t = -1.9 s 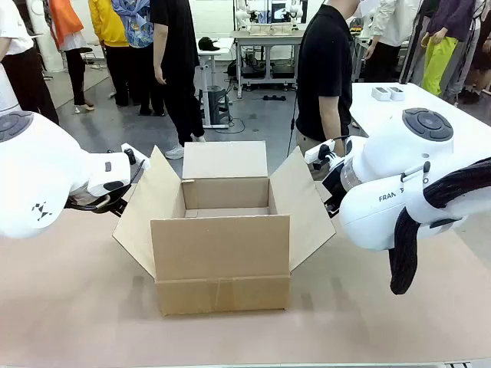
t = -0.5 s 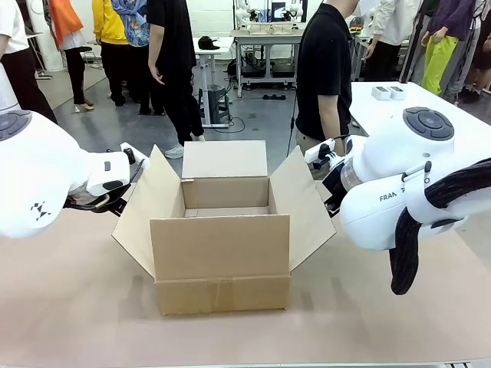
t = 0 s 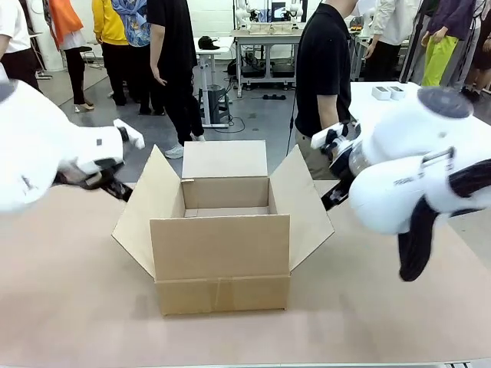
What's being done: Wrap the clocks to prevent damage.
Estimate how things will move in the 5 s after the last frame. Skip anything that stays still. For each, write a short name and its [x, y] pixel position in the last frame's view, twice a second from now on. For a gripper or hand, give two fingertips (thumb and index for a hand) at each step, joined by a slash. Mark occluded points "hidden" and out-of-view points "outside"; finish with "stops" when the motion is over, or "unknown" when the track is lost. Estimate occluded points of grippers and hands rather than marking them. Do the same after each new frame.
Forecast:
small white clock: [397, 94] [397, 94] [397, 94] [397, 94] [400, 92] [413, 92] [424, 113] stops
small white clock: [381, 94] [381, 94] [381, 94] [381, 94] [381, 94] [381, 94] [381, 94] [381, 93] [383, 91] [394, 93] [406, 111]
hand on the left: outside outside [362, 132]/[360, 138] [388, 94]/[390, 100] [388, 92]/[390, 96] [389, 94]/[391, 98] [389, 98]/[391, 102] [390, 99]/[392, 103] stops
hand on the right: outside outside outside [387, 82]/[398, 80] [392, 88]/[406, 87] [405, 91]/[420, 86] [415, 109]/[433, 106] [403, 101]/[421, 99] [374, 91]/[389, 88] [385, 93]/[398, 87] [396, 110]/[411, 104]
robot's left gripper: [141, 210]/[117, 194] [93, 148]/[66, 127] [84, 146]/[57, 124] [80, 135]/[68, 121] [18, 124]/[32, 116] outside outside outside outside outside outside
robot's right gripper: [345, 193]/[318, 212] [422, 131]/[387, 157] [416, 137]/[382, 162] [406, 127]/[382, 144] [428, 127]/[421, 134] [461, 140]/[472, 154] [473, 134]/[484, 149] [471, 139]/[479, 151] [487, 139]/outside outside outside

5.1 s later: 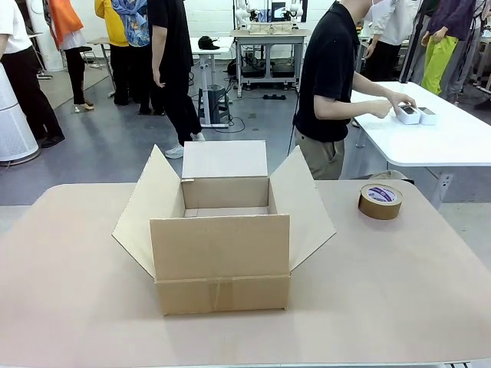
clear bubble wrap: [414, 120] [414, 120] [414, 120] [415, 120] [416, 118] [412, 118] [405, 127] [397, 132] hidden hidden hidden
hand on the left: [389, 103]/[391, 107] [394, 108]/[397, 113] [475, 122]/[478, 129] [489, 127]/[489, 137] [476, 113]/[478, 122] [454, 108]/[457, 116] [444, 134]/[445, 143] [407, 136]/[402, 143] outside outside outside
hand on the right: [398, 113]/[414, 107] [400, 109]/[413, 110] [417, 100]/[426, 97] outside [431, 98]/[439, 97] outside outside outside outside outside [383, 76]/[391, 74]
robot's left gripper: outside outside [58, 117]/[58, 117] [129, 133]/[129, 133] [140, 140]/[139, 140] [146, 140]/[146, 140] [154, 163]/[154, 163] [148, 183]/[148, 183] [141, 190]/[141, 190] [139, 202]/[139, 202] [139, 215]/[139, 215]
robot's right gripper: outside outside [408, 146]/[408, 147] [326, 147]/[325, 147] [323, 151]/[323, 151] [316, 164]/[316, 164] [309, 191]/[309, 191] [306, 189]/[305, 189] [314, 202]/[314, 202] [325, 217]/[325, 217] [327, 232]/[327, 232]

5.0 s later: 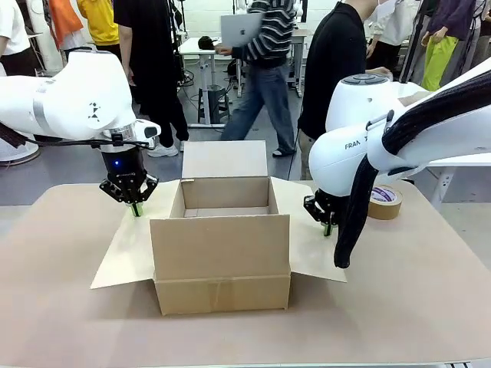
hand on the right: [383, 76]/[391, 74] [402, 102]/[410, 102] [401, 95]/[409, 95] outside outside outside outside [408, 103]/[420, 100] outside outside [407, 102]/[423, 97]

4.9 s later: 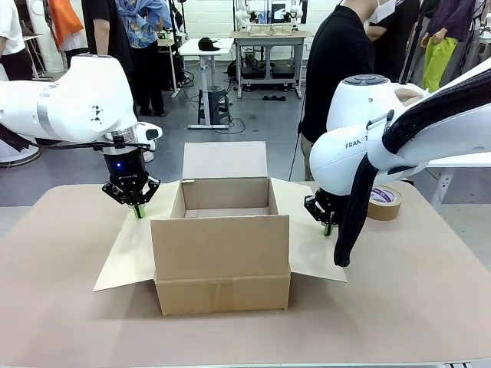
hand on the right: [407, 102]/[423, 97] outside outside outside outside outside outside outside outside outside [323, 115]/[332, 117]

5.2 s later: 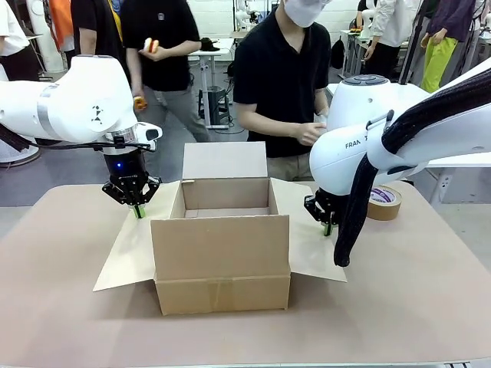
small white clock: hidden [305, 130] [258, 117] [228, 188] hidden hidden hidden hidden hidden hidden hidden
small white clock: hidden [303, 143] [255, 132] [228, 205] hidden hidden hidden hidden hidden hidden hidden
clear bubble wrap: [335, 132] [307, 130] [257, 118] [228, 188] [230, 213] [233, 218] stops
hand on the left: [325, 125]/[323, 133] [289, 120]/[284, 130] [236, 106]/[228, 117] [213, 165]/[192, 187] [208, 188]/[192, 209] outside outside outside [183, 169]/[181, 178] [184, 155]/[182, 165] [198, 142]/[194, 152]
hand on the right: [323, 115]/[332, 117] outside [285, 108]/[291, 121] [245, 159]/[265, 178] [240, 182]/[259, 200] [268, 164]/[276, 173] outside outside [267, 163]/[269, 174] [265, 147]/[267, 159] [252, 158]/[249, 170]
robot's left gripper: [141, 216]/[141, 216] [141, 216]/[141, 216] [141, 216]/[141, 216] [141, 216]/[141, 216] [141, 216]/[141, 216] [141, 216]/[141, 216] [138, 190]/[138, 190] [64, 162]/[64, 162] [51, 179]/[52, 179] [55, 183]/[55, 183] [55, 183]/[55, 183]
robot's right gripper: [328, 232]/[328, 232] [328, 232]/[328, 232] [328, 232]/[328, 232] [328, 232]/[328, 232] [328, 232]/[328, 232] [328, 232]/[328, 232] [330, 210]/[329, 210] [394, 182]/[394, 182] [421, 191]/[421, 191] [426, 195]/[426, 195] [426, 194]/[426, 195]

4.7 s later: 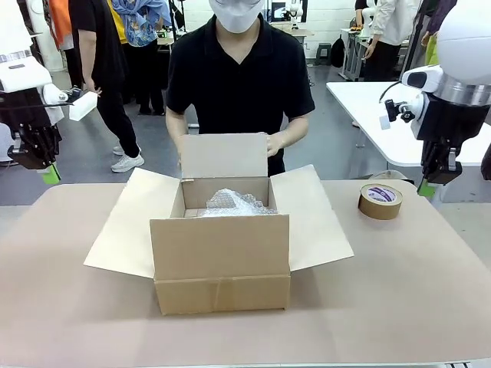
cardboard box: [222, 231] [222, 239] stops
hand on the left: [185, 146]/[183, 157] [206, 139]/[202, 149] [209, 169]/[199, 184] [211, 200]/[195, 219] [213, 213]/[195, 234] [212, 214]/[195, 234] stops
hand on the right: [264, 136]/[266, 149] [245, 172]/[237, 184] [248, 163]/[238, 176] [251, 155]/[240, 167] outside outside outside outside outside outside outside
robot's right gripper: [426, 194]/[426, 195] [426, 194]/[426, 195] [426, 194]/[426, 195] [426, 194]/[426, 195] [426, 194]/[426, 195] [426, 194]/[426, 195] [394, 182]/[394, 182] [383, 197]/[383, 197] [382, 199]/[382, 199] [367, 216]/[367, 216] [337, 234]/[337, 234]

